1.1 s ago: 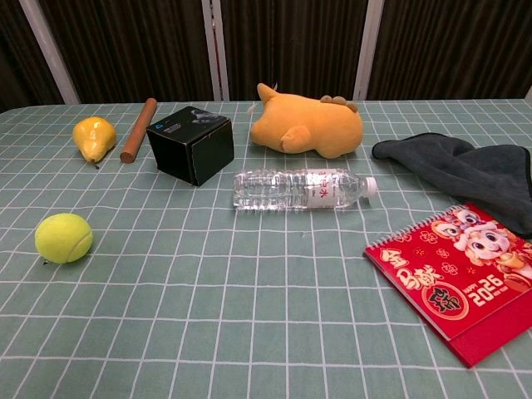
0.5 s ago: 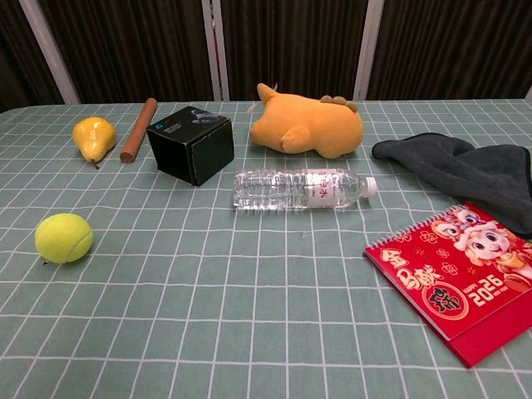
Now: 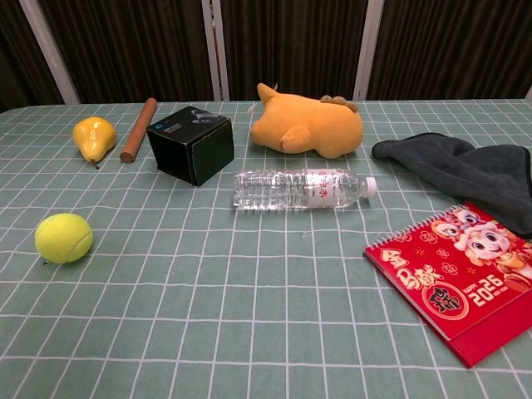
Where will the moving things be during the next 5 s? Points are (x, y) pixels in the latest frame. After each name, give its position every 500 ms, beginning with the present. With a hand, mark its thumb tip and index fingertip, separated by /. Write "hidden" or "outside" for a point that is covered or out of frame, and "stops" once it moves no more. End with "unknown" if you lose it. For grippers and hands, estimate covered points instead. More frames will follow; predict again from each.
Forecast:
yellow tennis ball: (63, 238) (65, 236) (81, 224) (100, 217) (120, 205) (143, 190) (164, 178) (183, 167) (183, 165) (179, 161) (193, 158)
left robot hand: outside (5, 303)/(8, 286) (42, 283)/(52, 277) (66, 249)/(73, 243) (84, 226)/(92, 221) (103, 218)/(114, 210) (123, 208)/(135, 198) (138, 213)/(163, 181) (135, 216)/(164, 174) (129, 217)/(160, 173) (143, 216)/(175, 169)

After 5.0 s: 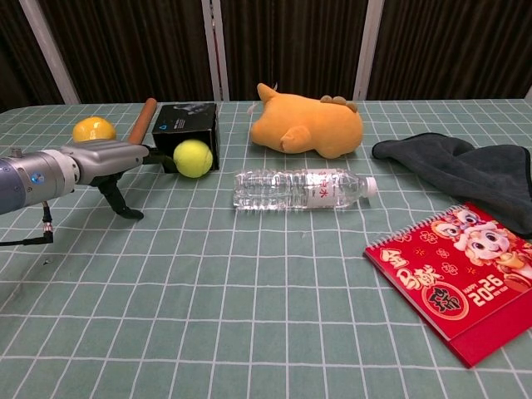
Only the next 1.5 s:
yellow tennis ball: (193, 158) (193, 152) (173, 147) (171, 145)
left robot hand: (143, 216)/(175, 169) (142, 205)/(174, 150) (119, 198)/(159, 135) (42, 133)/(57, 111)

